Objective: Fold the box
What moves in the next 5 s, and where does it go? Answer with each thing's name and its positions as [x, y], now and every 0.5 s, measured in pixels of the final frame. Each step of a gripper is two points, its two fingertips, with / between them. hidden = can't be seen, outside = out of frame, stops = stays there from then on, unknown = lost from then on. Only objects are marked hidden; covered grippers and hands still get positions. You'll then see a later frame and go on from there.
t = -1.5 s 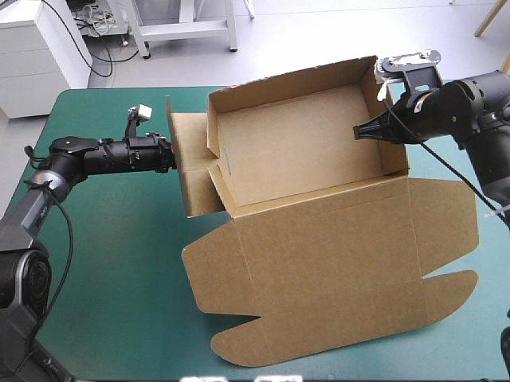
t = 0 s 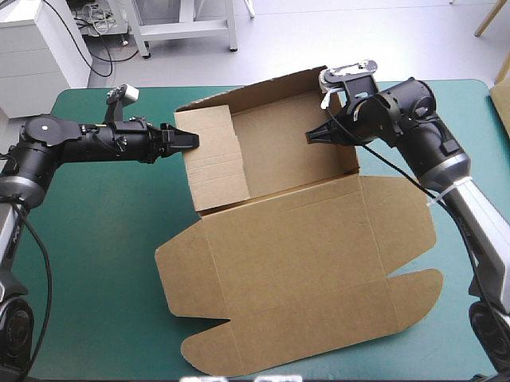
brown cardboard box: [293, 231] [286, 240] [278, 248] [271, 257] [275, 253] [276, 253] [276, 253] [276, 253] [278, 252] [339, 226] [414, 217]
left gripper: [198, 140]/[196, 146] [199, 154]/[195, 158] [199, 168]/[194, 169] [199, 182]/[193, 181] [201, 167]/[185, 165] [197, 133]/[178, 123] [166, 167]/[159, 142] [130, 288]/[124, 238] [122, 357]/[114, 293] [119, 368]/[110, 303] [119, 368]/[109, 302]
right gripper: [331, 142]/[339, 140] [326, 154]/[334, 152] [322, 165]/[329, 164] [317, 177]/[324, 176] [309, 158]/[324, 155] [307, 138]/[327, 135] [308, 150]/[330, 146] [309, 170]/[327, 166] [315, 176]/[324, 173] [390, 164]/[397, 163] [488, 167]/[490, 168]

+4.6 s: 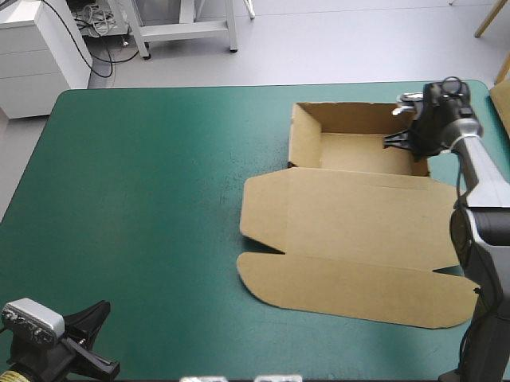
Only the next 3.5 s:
brown cardboard box: [360, 217] [431, 217] [434, 218] stops
right gripper: [415, 160]/[422, 159] [508, 169]/[508, 170] [508, 173]/[508, 174] [491, 183]/[508, 178] [474, 193]/[506, 182] [426, 287]/[461, 253] [412, 318]/[445, 281] [408, 319]/[439, 279]

